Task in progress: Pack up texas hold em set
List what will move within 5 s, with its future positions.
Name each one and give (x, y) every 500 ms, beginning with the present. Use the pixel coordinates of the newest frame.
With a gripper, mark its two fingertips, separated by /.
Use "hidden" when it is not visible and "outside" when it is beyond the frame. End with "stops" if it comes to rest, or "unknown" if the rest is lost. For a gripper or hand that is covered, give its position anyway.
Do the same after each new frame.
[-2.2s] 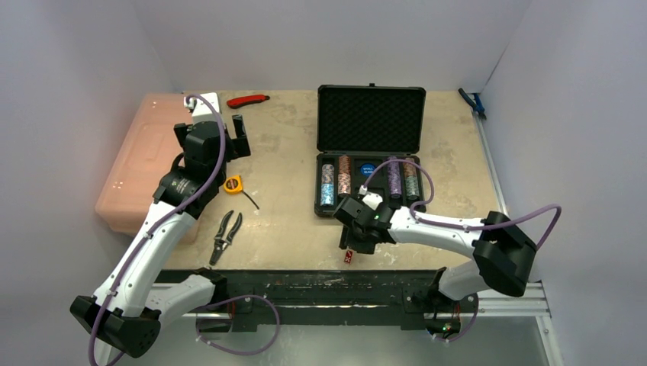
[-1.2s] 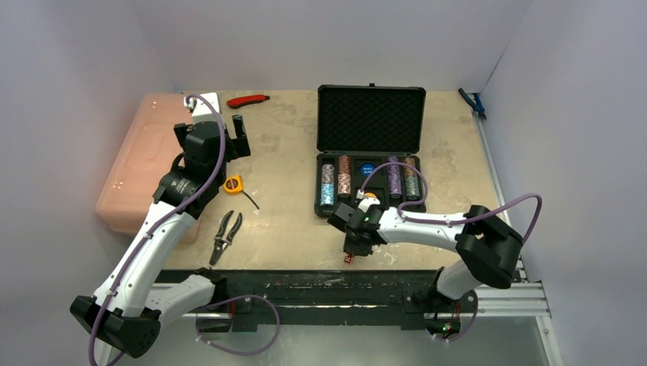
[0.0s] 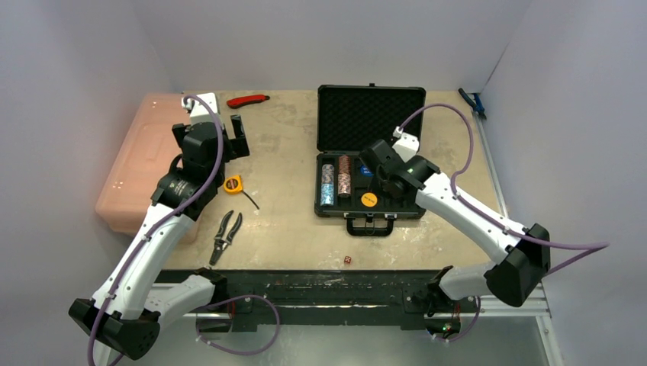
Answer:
robot's left gripper: (204, 140)/(239, 135) (204, 140)/(239, 135) (205, 140)/(240, 135) (205, 139)/(240, 134) (205, 139)/(240, 134) (205, 139)/(240, 134) (205, 139)/(240, 134) (215, 139)/(248, 136) (266, 158)/(292, 164) (295, 204)/(315, 215) (316, 236)/(334, 249)
robot's right gripper: (376, 186)/(381, 188) (368, 183)/(373, 184) (359, 189)/(364, 189) (350, 190)/(354, 191) (343, 194)/(347, 194) (342, 194)/(346, 195) (339, 194)/(349, 195) (344, 186)/(356, 188) (358, 189)/(386, 194) (375, 188)/(404, 194) (392, 183)/(421, 195)

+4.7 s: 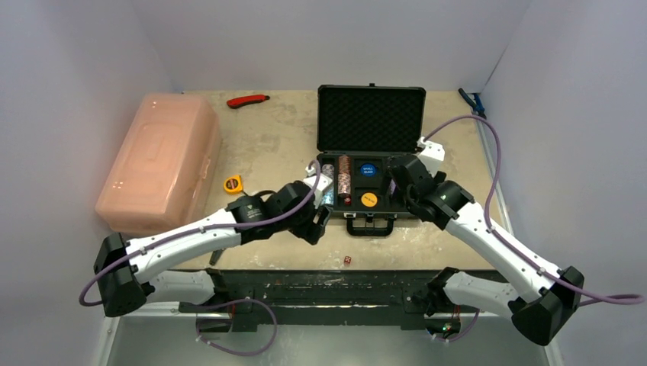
robot's left gripper: (306, 221)/(324, 233) (327, 249)/(344, 262) (344, 259)/(357, 269) (343, 260)/(352, 266) (346, 258)/(353, 262) (347, 259)/(350, 261) (344, 257)/(347, 258) (345, 237)/(348, 238) (345, 212)/(348, 214) (342, 202)/(345, 203) (343, 202)/(346, 203)
robot's right gripper: (386, 183)/(415, 194) (393, 184)/(422, 197) (409, 182)/(435, 200) (412, 180)/(438, 200) (409, 181)/(435, 200) (408, 182)/(434, 200) (409, 181)/(435, 200) (416, 179)/(441, 199) stops

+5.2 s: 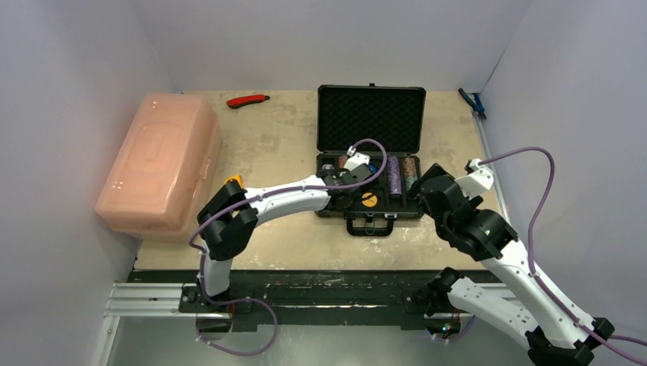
robot's left gripper: (342, 202)/(345, 203) (340, 201)/(343, 202) (338, 199)/(348, 202) (334, 195)/(354, 202) (325, 188)/(351, 197) (295, 169)/(324, 180) (246, 147)/(280, 156) (237, 157)/(270, 166) stops
robot's right gripper: (414, 183)/(440, 202) (414, 183)/(440, 202) (414, 184)/(440, 203) (414, 184)/(440, 203) (409, 184)/(435, 203) (399, 180)/(426, 195) (383, 158)/(412, 170) (363, 115)/(393, 127) (382, 85)/(406, 103) (389, 77)/(408, 98) (386, 64)/(403, 87)

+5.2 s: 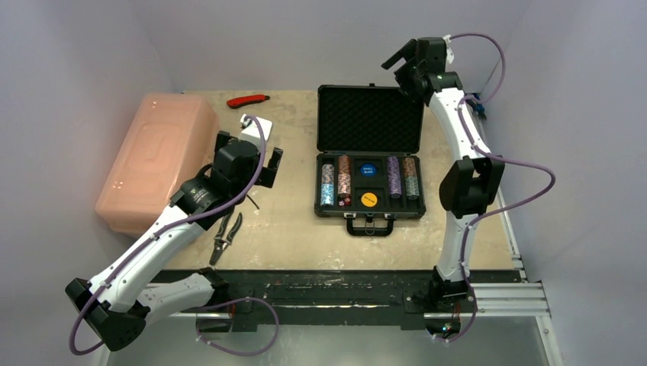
robot's right gripper: (386, 64)/(401, 87) (387, 72)/(401, 95) (396, 74)/(403, 86) (399, 82)/(399, 82) (405, 93)/(405, 93) (406, 108)/(406, 108) (408, 122)/(408, 122) (409, 145)/(409, 145) (410, 157)/(410, 157) (406, 124)/(414, 135) (405, 65)/(424, 82)

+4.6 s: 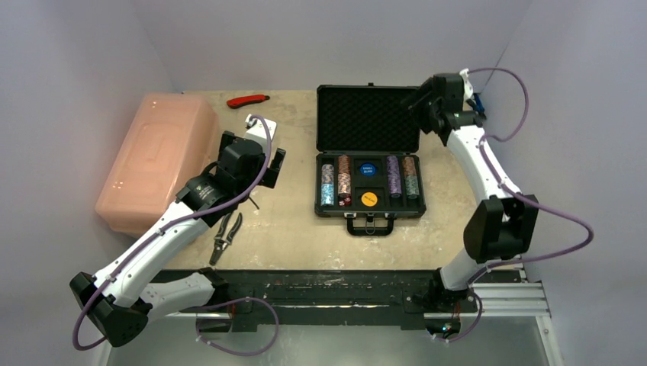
black poker case: (370, 155) (370, 155) (370, 155) (370, 155) (370, 155) (370, 156) (371, 158) (372, 163) (372, 178) (372, 185) (372, 185)
robot's right gripper: (404, 102)/(416, 118) (406, 70)/(426, 86) (427, 75)/(443, 87) (408, 92)/(412, 97) (403, 96)/(405, 100) (400, 94)/(402, 97) (395, 98)/(398, 101) (388, 109)/(391, 111) (390, 122)/(393, 124) (393, 133)/(398, 136) (418, 135)/(436, 146)

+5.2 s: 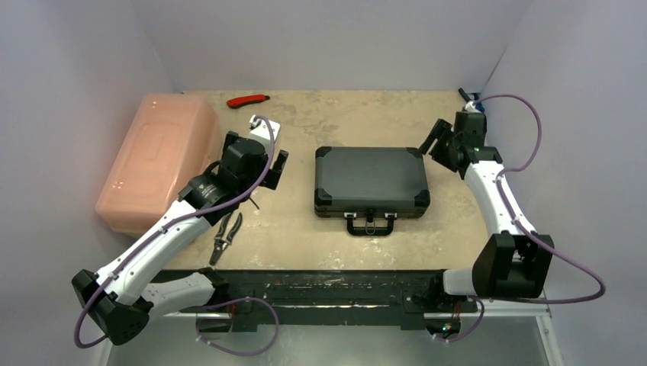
robot's left gripper: (243, 156)/(274, 167) (245, 157)/(275, 169) (245, 158)/(276, 169) (244, 157)/(274, 168) (244, 158)/(274, 169) (250, 154)/(279, 165) (259, 156)/(286, 167) (269, 162)/(296, 173) (273, 180)/(298, 186) (275, 201)/(296, 203) (281, 203)/(298, 204)
robot's right gripper: (421, 148)/(439, 159) (399, 174)/(416, 183) (379, 191)/(393, 197) (362, 205)/(375, 210) (370, 198)/(393, 205) (383, 169)/(409, 178) (378, 153)/(404, 160) (373, 150)/(399, 155) (369, 138)/(391, 139) (348, 149)/(352, 148) (338, 155)/(338, 155)

